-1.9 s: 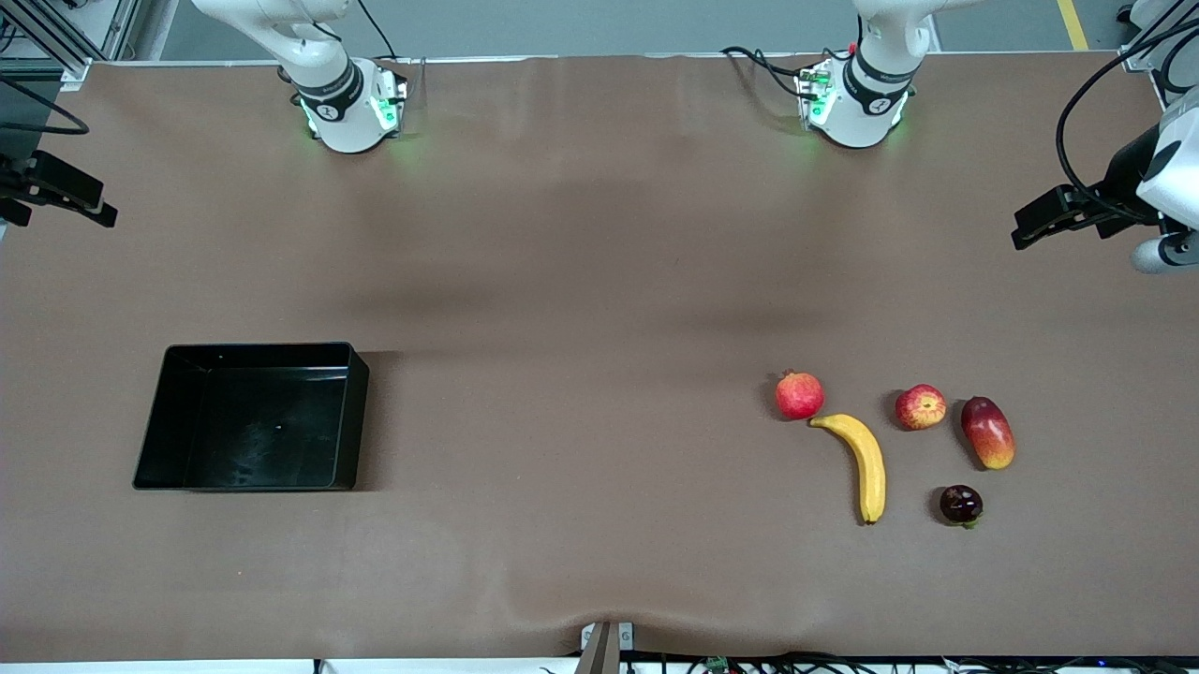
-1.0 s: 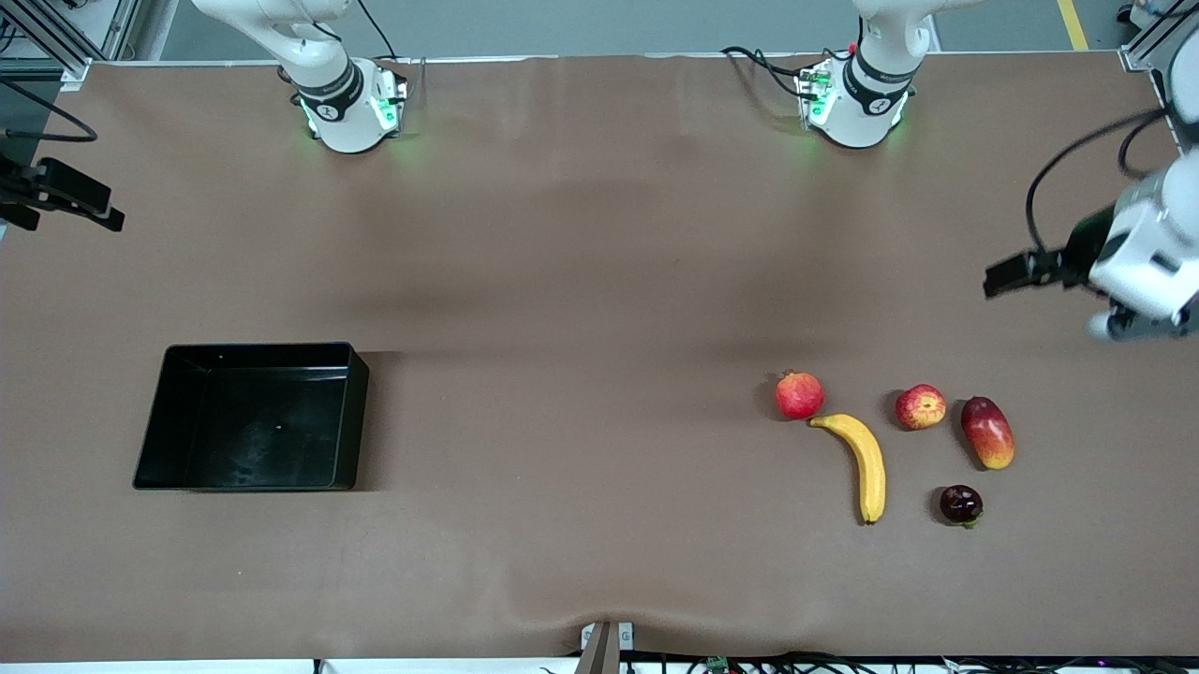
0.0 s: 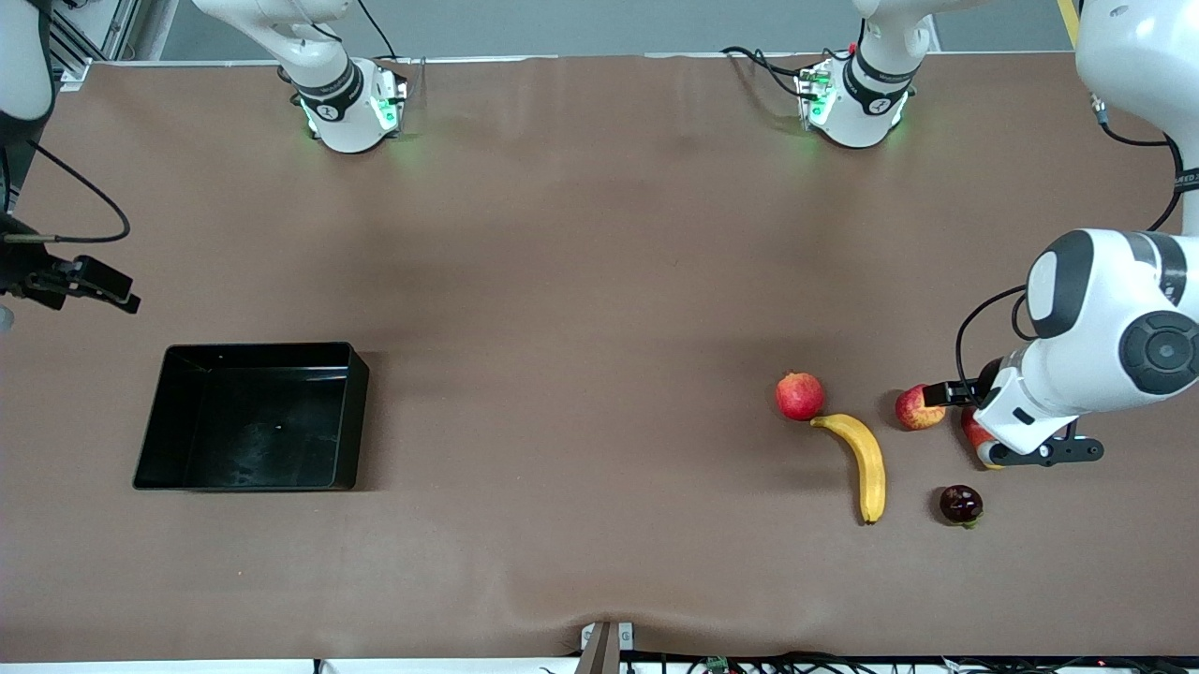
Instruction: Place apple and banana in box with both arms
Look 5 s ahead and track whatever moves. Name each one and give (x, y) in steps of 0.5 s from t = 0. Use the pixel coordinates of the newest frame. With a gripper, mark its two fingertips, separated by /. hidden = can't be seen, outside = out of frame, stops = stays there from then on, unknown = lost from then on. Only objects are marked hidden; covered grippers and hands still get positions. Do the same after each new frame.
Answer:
black box: (253, 416) (253, 416) (253, 416) (253, 416) (253, 416) (253, 416) (253, 416) (253, 416) (253, 414) (260, 395) (264, 369)
robot's left gripper: (932, 400)/(994, 396) (926, 409)/(984, 404) (926, 409)/(985, 405) (927, 409)/(986, 405) (927, 409)/(986, 405) (927, 407)/(984, 402) (923, 409)/(977, 403) (911, 409)/(963, 403) (899, 410)/(948, 404) (900, 411)/(937, 406) (916, 392)/(958, 389)
robot's right gripper: (65, 303)/(134, 307) (69, 334)/(133, 337) (85, 362)/(147, 364) (107, 384)/(167, 385) (117, 400)/(174, 399) (139, 408)/(192, 402) (157, 413)/(206, 404) (168, 414)/(208, 406) (185, 411)/(187, 410) (181, 406)/(183, 405) (175, 385)/(177, 384)

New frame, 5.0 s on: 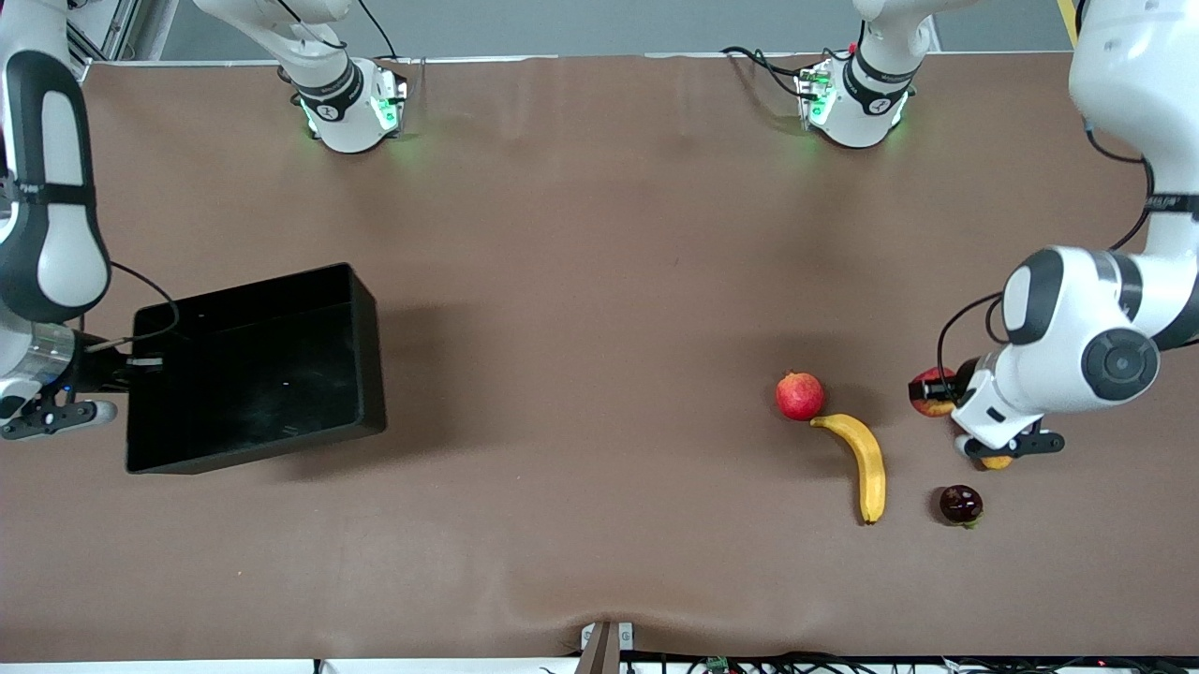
black box: (257, 369) (370, 376) (481, 379) (571, 376) (627, 368) (654, 355) (658, 349) stops
red-yellow apple: (935, 391) (908, 352) (860, 319) (798, 309) (747, 326) (706, 341) (702, 336) stops
robot's left gripper: (916, 395)/(957, 392) (900, 351)/(946, 350) (832, 320)/(876, 313) (786, 310)/(829, 300) (723, 329)/(761, 313) (695, 362)/(730, 345) (682, 353)/(716, 338) (682, 343)/(716, 330) (693, 356)/(740, 336) (783, 384)/(835, 359) (862, 444)/(909, 427)
robot's right gripper: (172, 385)/(174, 385) (272, 381)/(274, 381) (397, 354)/(399, 355) (478, 350)/(480, 350) (545, 351)/(547, 351) (568, 342)/(570, 342) (561, 341)/(588, 340) (552, 344)/(601, 342) (517, 371)/(570, 367) (428, 421)/(483, 412) (294, 459)/(352, 444)

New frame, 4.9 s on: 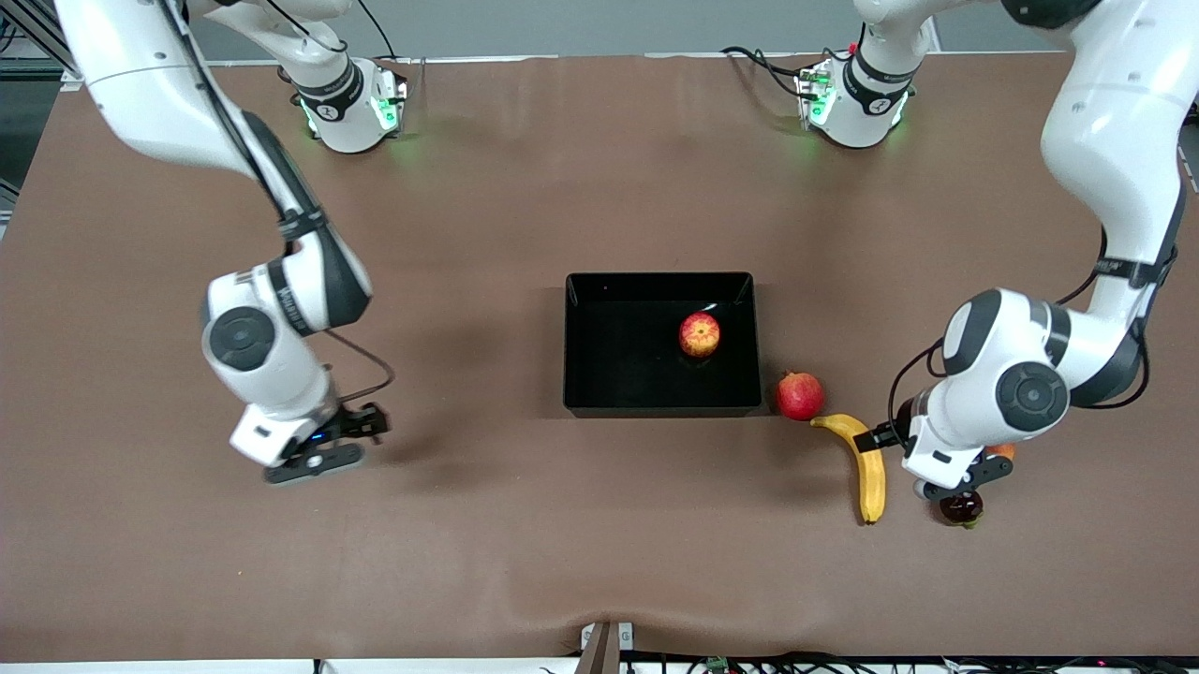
yellow banana: (860, 462) (860, 462) (875, 462) (862, 446) (748, 379) (651, 336) (634, 338) (625, 341) stops
robot's left gripper: (863, 440)/(912, 422) (850, 458)/(892, 443) (864, 459)/(882, 454) (875, 442)/(897, 438) (732, 371)/(754, 366) (640, 314)/(661, 312) (628, 330)/(648, 330) (619, 335)/(639, 335) (623, 358)/(676, 351) (728, 358)/(791, 337) (876, 329)/(948, 314)
robot's right gripper: (321, 455)/(378, 440) (236, 452)/(294, 437) (243, 383)/(297, 373) (212, 302)/(270, 294) (148, 273)/(216, 266) (59, 265)/(137, 258) (40, 259)/(116, 257) (43, 259)/(118, 258) (35, 250)/(109, 248) (25, 259)/(100, 257) (18, 270)/(94, 269)

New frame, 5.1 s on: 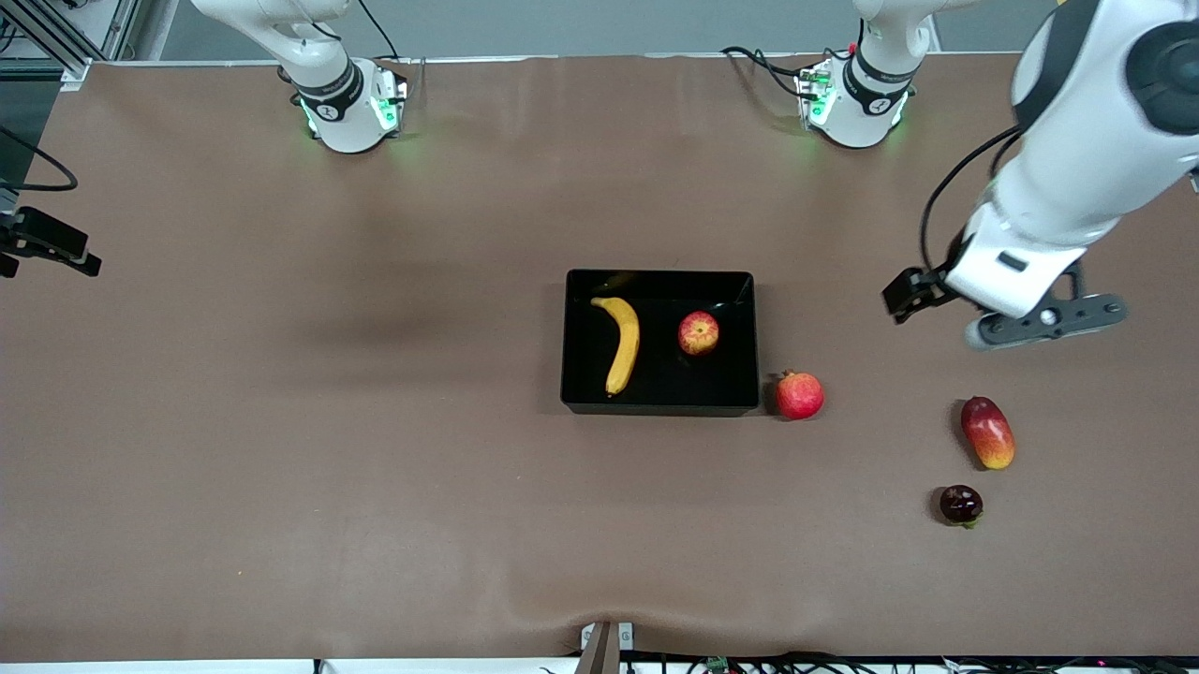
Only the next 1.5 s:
robot's left gripper: (895, 319)/(968, 305) (974, 254)/(1050, 244) (984, 205)/(1060, 197) (996, 206)/(1073, 198)

